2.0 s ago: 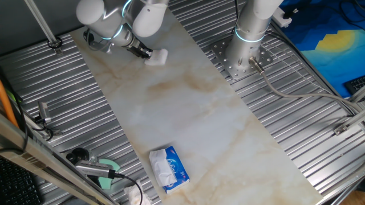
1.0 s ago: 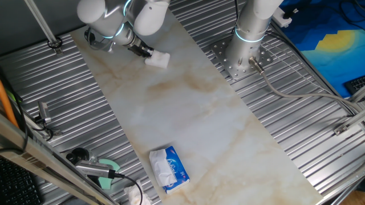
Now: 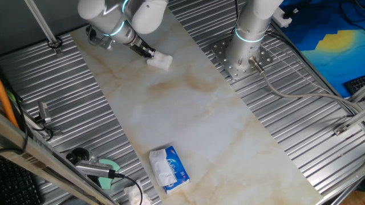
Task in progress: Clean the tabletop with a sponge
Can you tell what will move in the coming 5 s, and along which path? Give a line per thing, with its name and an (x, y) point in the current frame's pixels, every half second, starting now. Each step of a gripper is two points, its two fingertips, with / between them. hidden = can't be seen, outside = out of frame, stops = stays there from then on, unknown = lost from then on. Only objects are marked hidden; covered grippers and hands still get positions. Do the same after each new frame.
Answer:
white sponge: (160, 61) (161, 62) (161, 63) (161, 63) (160, 64) (160, 66) (158, 69) (157, 73) (156, 76) (152, 79) (147, 80)
gripper: (152, 57)/(152, 57) (153, 58)/(153, 58) (154, 59)/(154, 59) (154, 59)/(154, 59) (153, 60)/(153, 60) (152, 63)/(152, 63) (151, 66)/(151, 66) (149, 69)/(149, 69) (148, 73)/(148, 73) (144, 75)/(144, 75) (139, 76)/(139, 76)

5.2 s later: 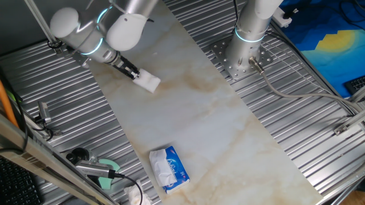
white sponge: (147, 80) (147, 76) (152, 71) (157, 68) (159, 66) (162, 64) (164, 62) stops
gripper: (139, 76)/(139, 76) (140, 72)/(140, 72) (144, 66)/(144, 66) (149, 64)/(149, 64) (152, 61)/(152, 61) (154, 60)/(154, 60) stops

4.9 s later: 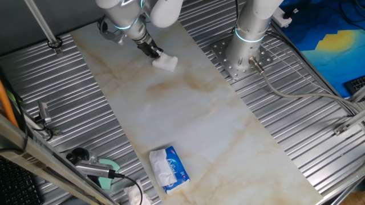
white sponge: (165, 62) (157, 56) (157, 57) (158, 59) stops
gripper: (157, 59)/(157, 59) (150, 59)/(150, 59) (150, 58)/(150, 58) (150, 58)/(149, 58) (150, 57)/(146, 56) (151, 56)/(148, 55) (154, 57)/(154, 57) (155, 57)/(155, 57) (156, 59)/(156, 59) (154, 60)/(154, 60) (151, 60)/(151, 60)

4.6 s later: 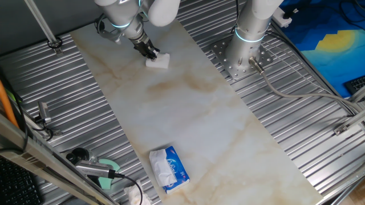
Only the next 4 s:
white sponge: (157, 60) (155, 60) (153, 60) (150, 61) (148, 61) stops
gripper: (153, 60)/(153, 60) (150, 60)/(150, 60) (146, 59)/(146, 59) (136, 59)/(136, 59) (128, 62)/(128, 62) (124, 71)/(124, 71) (128, 74)/(128, 74) (138, 82)/(138, 82) (138, 84)/(138, 84)

